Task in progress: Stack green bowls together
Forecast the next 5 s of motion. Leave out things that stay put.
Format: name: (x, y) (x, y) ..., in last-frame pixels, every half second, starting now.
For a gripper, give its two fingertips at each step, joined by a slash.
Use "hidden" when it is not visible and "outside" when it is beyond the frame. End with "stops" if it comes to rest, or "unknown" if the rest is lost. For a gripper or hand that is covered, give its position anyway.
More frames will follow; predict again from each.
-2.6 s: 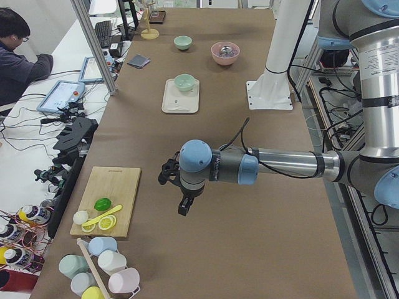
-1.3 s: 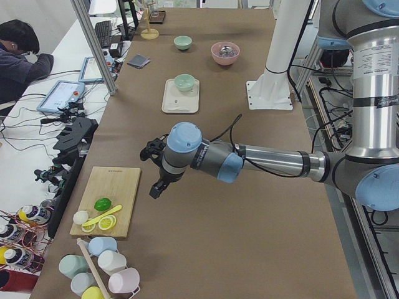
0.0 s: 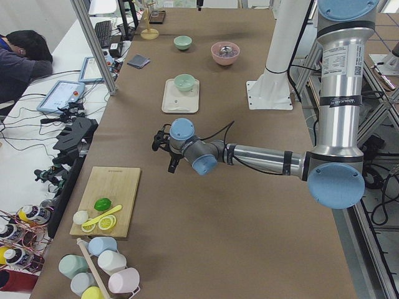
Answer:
green bowl: hidden (191, 154) (191, 154) (191, 154) (189, 137) (186, 117) (184, 98) (185, 86) (185, 75) (185, 77) (184, 79)
left gripper: (169, 171)/(173, 173) (180, 169)/(184, 170) (183, 167)/(187, 168) (185, 165)/(189, 166) (184, 147)/(187, 148) (182, 126)/(185, 128) (181, 106)/(183, 108) (183, 93)/(185, 95) (185, 80)/(186, 82) (184, 82)/(186, 84) (184, 84)/(185, 86)

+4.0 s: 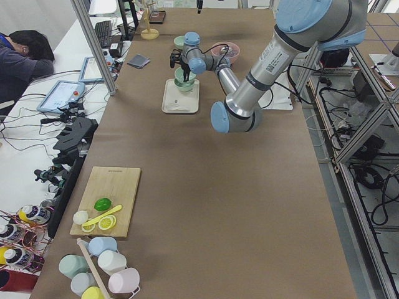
left gripper: (185, 80)/(186, 82) (184, 82)/(186, 84) (184, 84)/(185, 86) (184, 85)/(185, 87) (184, 86)/(186, 87) (184, 86)/(186, 87) (180, 94)/(183, 94) (173, 105)/(176, 107) (162, 131)/(167, 133) (142, 186)/(150, 187) (137, 211)/(146, 212)
right gripper: (198, 14)/(200, 14) (198, 14)/(200, 14) (198, 14)/(200, 14) (198, 14)/(200, 14) (198, 14)/(200, 14) (198, 14)/(200, 14) (198, 14)/(200, 14) (198, 14)/(200, 14) (196, 16)/(198, 16) (188, 19)/(190, 19) (184, 26)/(187, 25)

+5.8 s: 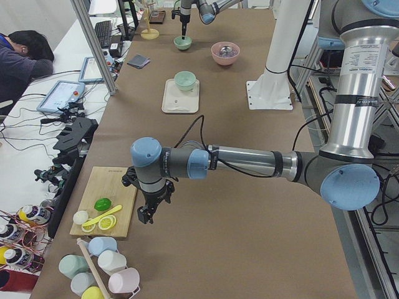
green bowl: (183, 42) (182, 43) (182, 43) (181, 44) (177, 50) (172, 57) (172, 65) (175, 70) (179, 72) (183, 74) (186, 75)
left gripper: (142, 222)/(152, 223) (142, 222)/(152, 223) (143, 223)/(152, 223) (143, 223)/(153, 224) (147, 223)/(156, 224) (152, 223)/(160, 224) (154, 223)/(161, 224) (155, 224)/(162, 225) (157, 225)/(164, 226) (158, 227)/(165, 228) (160, 228)/(166, 229)
right gripper: (183, 39)/(184, 38) (182, 39)/(184, 38) (182, 39)/(183, 38) (181, 39)/(183, 37) (179, 45)/(180, 44) (175, 52)/(177, 51) (176, 60)/(178, 59) (180, 66)/(181, 65) (184, 67)/(185, 66) (188, 69)/(189, 68) (190, 70)/(192, 69)

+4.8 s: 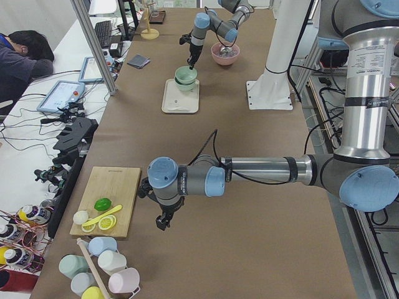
right gripper: (190, 70)/(192, 69) (191, 70)/(193, 69) (190, 71)/(192, 70) (190, 71)/(191, 70) (189, 72)/(191, 70) (189, 72)/(191, 71) (188, 72)/(191, 71) (184, 64)/(187, 63) (180, 56)/(183, 55) (176, 47)/(179, 47) (184, 27)/(186, 27)

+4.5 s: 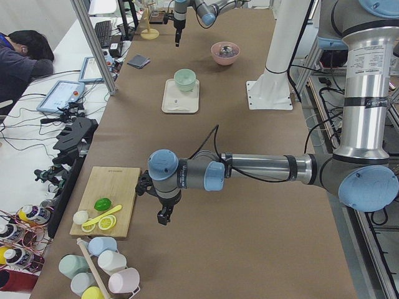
left gripper: (160, 223)/(167, 224) (163, 226)/(170, 226) (165, 228)/(172, 228) (166, 228)/(173, 230) (168, 232)/(175, 233) (170, 235)/(177, 236) (170, 236)/(177, 237) (168, 234)/(175, 235) (168, 235)/(175, 236) (168, 237)/(176, 238) (168, 238)/(176, 239)
right gripper: (176, 47)/(178, 46) (185, 25)/(187, 25) (191, 10)/(193, 10) outside outside outside outside outside outside outside outside

